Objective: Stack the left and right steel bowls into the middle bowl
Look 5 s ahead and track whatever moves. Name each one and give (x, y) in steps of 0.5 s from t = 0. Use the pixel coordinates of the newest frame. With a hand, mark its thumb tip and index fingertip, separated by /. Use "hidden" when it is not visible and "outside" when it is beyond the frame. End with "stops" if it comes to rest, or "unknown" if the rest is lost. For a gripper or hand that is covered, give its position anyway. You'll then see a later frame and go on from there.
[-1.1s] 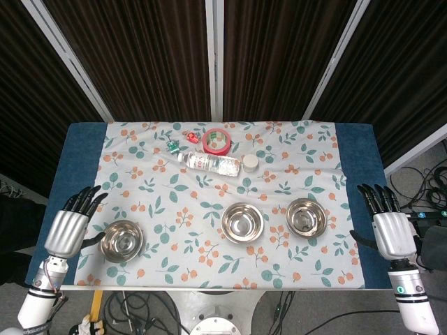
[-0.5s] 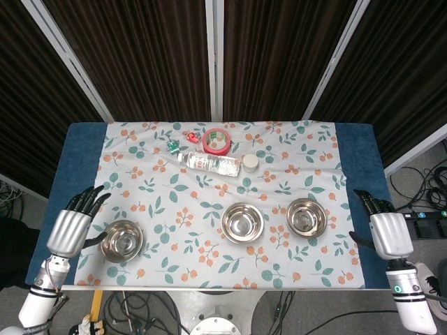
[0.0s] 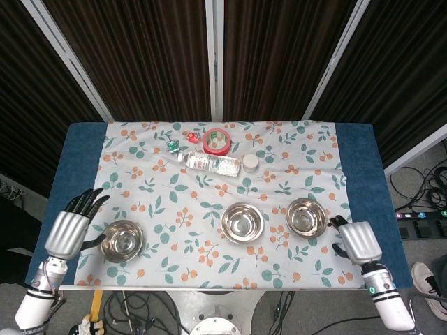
steel bowl: (306, 218) (306, 218) (306, 218) (309, 217) (304, 209) (283, 207) (255, 216) (245, 222) stops
left robot hand: (105, 236)/(109, 197) (103, 236)/(107, 196) (102, 235)/(106, 196) (102, 235)/(106, 195) (101, 233)/(104, 194) (96, 231)/(97, 192) (89, 231)/(88, 190) (90, 231)/(89, 191) (98, 245)/(102, 209) (111, 268)/(124, 239) (116, 265)/(130, 244)
right robot hand: (333, 245)/(328, 223) (318, 243)/(308, 226) (310, 240)/(301, 227) (309, 238)/(303, 223) (305, 229)/(301, 215) (287, 227)/(281, 215) (260, 234)/(254, 222) (265, 242)/(250, 217) (293, 238)/(278, 200) (327, 224)/(322, 179) (336, 223)/(332, 176)

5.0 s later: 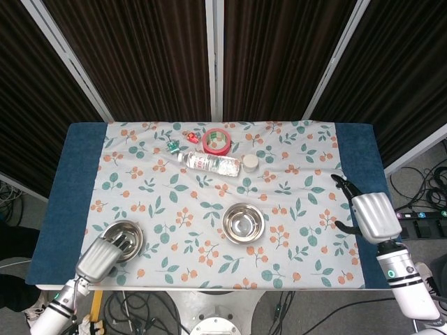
steel bowl: (122, 241) (122, 241) (122, 241) (123, 238) (124, 234) (168, 216) (223, 221) (237, 221) (245, 222) stops
left robot hand: (116, 265)/(130, 244) (115, 260)/(125, 244) (119, 262)/(128, 247) (120, 259)/(129, 244) (122, 256)/(130, 241) (164, 238)/(171, 222) (218, 243)/(228, 226) (232, 241)/(241, 226) (237, 238)/(246, 224) (205, 228)/(216, 207) (137, 224)/(143, 183)
right robot hand: (336, 223)/(332, 176) (337, 223)/(333, 177) (338, 223)/(335, 176) (341, 222)/(339, 176) (343, 221)/(342, 175) (358, 214)/(364, 166) (381, 206)/(396, 161) (390, 204)/(407, 159) (396, 203)/(414, 158) (388, 207)/(402, 164) (370, 220)/(375, 181)

